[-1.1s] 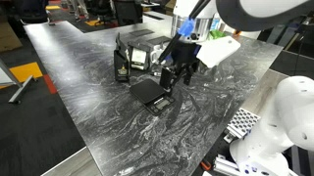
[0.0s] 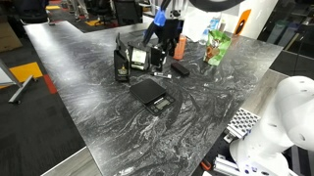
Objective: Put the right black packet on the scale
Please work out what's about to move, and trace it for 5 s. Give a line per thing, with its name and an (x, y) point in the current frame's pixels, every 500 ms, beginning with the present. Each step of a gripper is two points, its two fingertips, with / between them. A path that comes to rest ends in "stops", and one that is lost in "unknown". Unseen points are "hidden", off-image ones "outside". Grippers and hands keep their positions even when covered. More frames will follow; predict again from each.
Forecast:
gripper: (170, 56)/(160, 70) (169, 53)/(158, 67) (175, 40)/(165, 51) (163, 44)/(158, 55) (162, 44)/(157, 55) (157, 41)/(155, 49) (147, 42)/(145, 49) (145, 42)/(142, 48) (143, 49)/(141, 53) (142, 53)/(141, 54) (142, 51)/(141, 51)

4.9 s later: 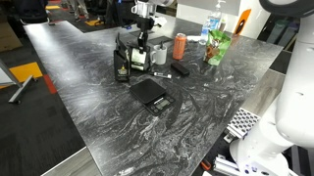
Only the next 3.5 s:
black packet with white label: (139, 57) (139, 50) (143, 54) (148, 67) (152, 76) stops
gripper: (142, 53)/(142, 53) (141, 45)/(141, 45) (146, 49)/(146, 49) (150, 62)/(150, 62) (154, 71)/(154, 71) (157, 69)/(152, 74) (157, 61)/(149, 71) unknown

